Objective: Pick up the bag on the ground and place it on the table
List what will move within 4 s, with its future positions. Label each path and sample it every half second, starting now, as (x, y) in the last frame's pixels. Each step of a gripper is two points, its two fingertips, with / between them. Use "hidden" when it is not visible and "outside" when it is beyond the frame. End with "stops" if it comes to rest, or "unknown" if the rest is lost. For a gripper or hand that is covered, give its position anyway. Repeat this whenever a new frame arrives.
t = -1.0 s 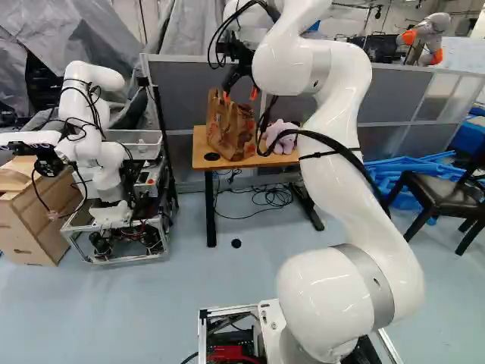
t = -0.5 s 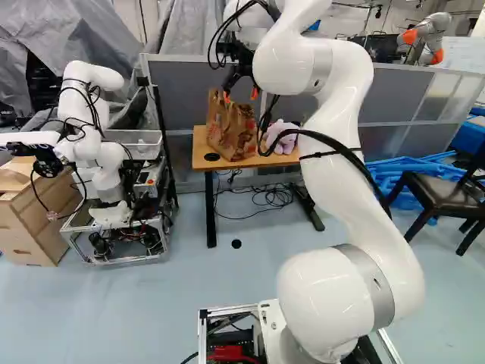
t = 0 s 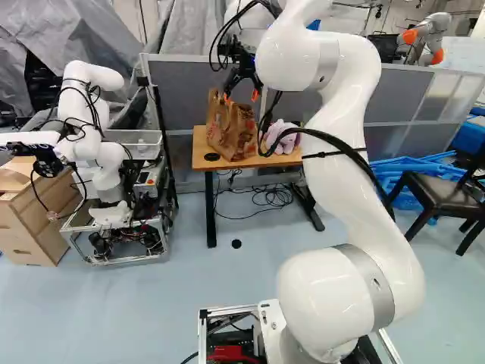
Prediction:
robot's right gripper: (229, 108)/(253, 105) (230, 110)/(254, 107) (232, 115)/(256, 111) (234, 121)/(259, 117) (238, 129)/(264, 126) (242, 139)/(269, 137) (245, 149)/(274, 147) (247, 157)/(278, 156) (249, 164)/(281, 163)

